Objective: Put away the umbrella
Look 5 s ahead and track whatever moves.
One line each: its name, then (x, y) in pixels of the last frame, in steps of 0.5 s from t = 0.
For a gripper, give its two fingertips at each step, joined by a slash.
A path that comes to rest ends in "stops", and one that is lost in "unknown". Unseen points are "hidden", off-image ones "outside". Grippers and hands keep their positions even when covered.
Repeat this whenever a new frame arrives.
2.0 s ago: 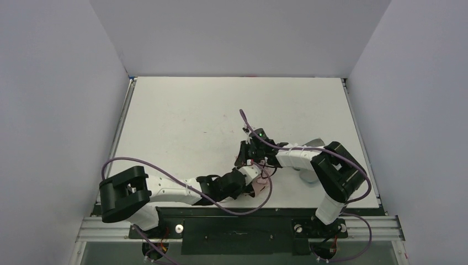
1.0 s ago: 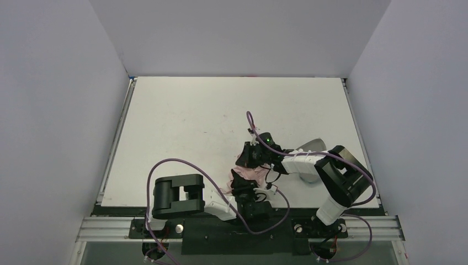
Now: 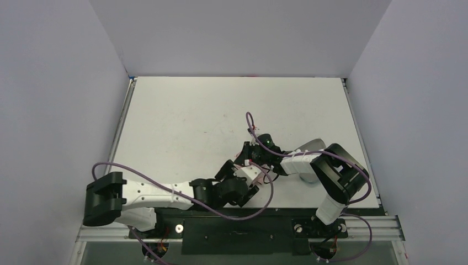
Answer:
pink folded umbrella: (248, 175) (248, 176) (249, 176) (253, 176) (259, 176) (260, 175) (255, 176) stops
robot's left gripper: (231, 174)/(247, 190) (228, 174)/(243, 186) (235, 175)/(246, 185) (246, 177)/(247, 178) (252, 181)/(253, 182) (252, 185)/(253, 186) (247, 185)/(248, 186) (246, 184)/(247, 186) (237, 176)/(248, 191) (234, 178)/(247, 197) (233, 173)/(246, 186)
robot's right gripper: (235, 163)/(235, 163) (235, 163)/(235, 163) (235, 163)/(235, 163) (240, 162)/(240, 162) (242, 162)/(242, 162) (242, 155)/(242, 155) (242, 160)/(242, 160) (241, 163)/(241, 163) stops

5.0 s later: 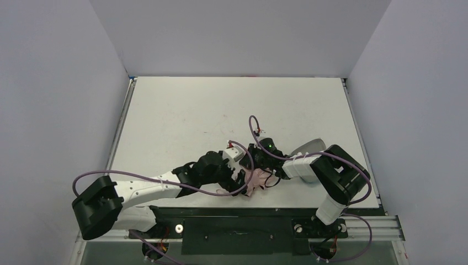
pink folded umbrella: (252, 178) (252, 178) (253, 176) (253, 174) (253, 180) (257, 184) (257, 186) (256, 187) (256, 187) (259, 180) (253, 179)
robot's left gripper: (234, 173)/(247, 186) (239, 179)/(247, 188) (246, 183)/(246, 184) (241, 185)/(242, 185) (244, 186)/(244, 186) (237, 179)/(248, 192) (237, 173)/(250, 191) (240, 178)/(250, 194) (250, 188)/(251, 189) (246, 185)/(248, 187) (246, 180)/(247, 182)
robot's right gripper: (240, 163)/(240, 163) (239, 163)/(239, 163) (240, 164)/(240, 164) (240, 160)/(240, 160) (241, 168)/(241, 168) (245, 172)/(245, 172) (245, 172)/(245, 172) (246, 172)/(246, 172) (246, 171)/(246, 171) (247, 165)/(247, 165) (246, 165)/(246, 165)

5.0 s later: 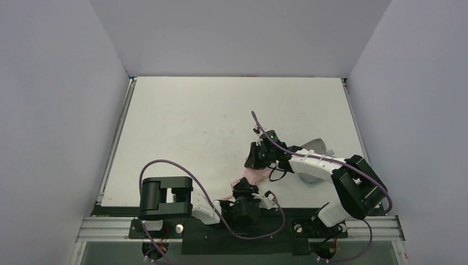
pink folded umbrella: (252, 179) (254, 179) (254, 181) (255, 182) (256, 182) (260, 182) (265, 176) (263, 172) (255, 178) stops
robot's left gripper: (246, 180)/(247, 182) (244, 178)/(249, 186) (241, 173)/(254, 191) (237, 169)/(250, 184) (247, 182)/(252, 188) (255, 186)/(256, 188) (256, 184)/(257, 187) (253, 183)/(254, 185) (251, 183)/(251, 185) (250, 183)/(251, 186) (241, 177)/(250, 193)
robot's right gripper: (245, 165)/(245, 165) (244, 166)/(244, 166) (245, 167)/(245, 167) (245, 167)/(245, 167) (246, 167)/(246, 167) (252, 166)/(252, 166) (254, 163)/(254, 163) (249, 154)/(249, 154) (247, 165)/(247, 165) stops

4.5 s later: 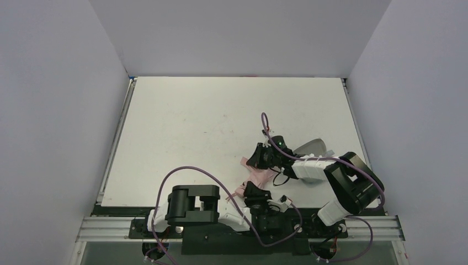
robot's left gripper: (249, 183)/(251, 186) (240, 178)/(250, 194) (237, 189)/(248, 210) (237, 176)/(251, 189) (245, 181)/(255, 189) (252, 183)/(254, 186) (249, 179)/(251, 182) (248, 180)/(250, 183) (241, 174)/(254, 190) stops

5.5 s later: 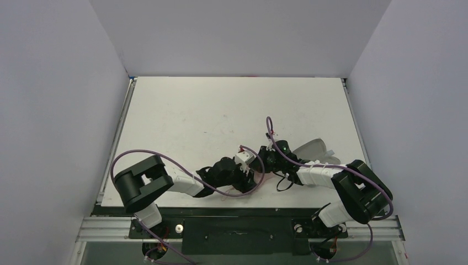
pink folded umbrella: (250, 180) (253, 180) (260, 179) (261, 177) (256, 177) stops
robot's left gripper: (248, 177)/(256, 184) (251, 179)/(255, 183) (256, 181)/(260, 186) (256, 181)/(260, 186) (252, 180)/(255, 185) (251, 182)/(254, 185) (244, 180)/(256, 199) (236, 168)/(252, 180) (243, 176)/(253, 182) (253, 177)/(254, 178) (246, 180)/(249, 183)

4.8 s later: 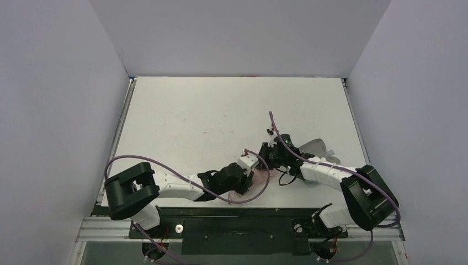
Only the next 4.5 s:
pink folded umbrella: (254, 180) (253, 179) (247, 179) (246, 180) stops
robot's left gripper: (248, 180)/(251, 182) (245, 180)/(247, 184) (246, 181)/(247, 183) (244, 181)/(246, 184) (245, 181)/(246, 184) (244, 182)/(245, 184) (245, 177)/(254, 192) (231, 170)/(248, 185) (238, 177)/(246, 182) (244, 181)/(245, 182)
robot's right gripper: (252, 164)/(252, 164) (251, 167)/(251, 167) (249, 168)/(249, 168) (247, 170)/(247, 170) (247, 171)/(247, 171) (244, 171)/(244, 171) (242, 169)/(242, 169) (242, 169)/(242, 169) (242, 168)/(242, 168) (247, 169)/(247, 169)

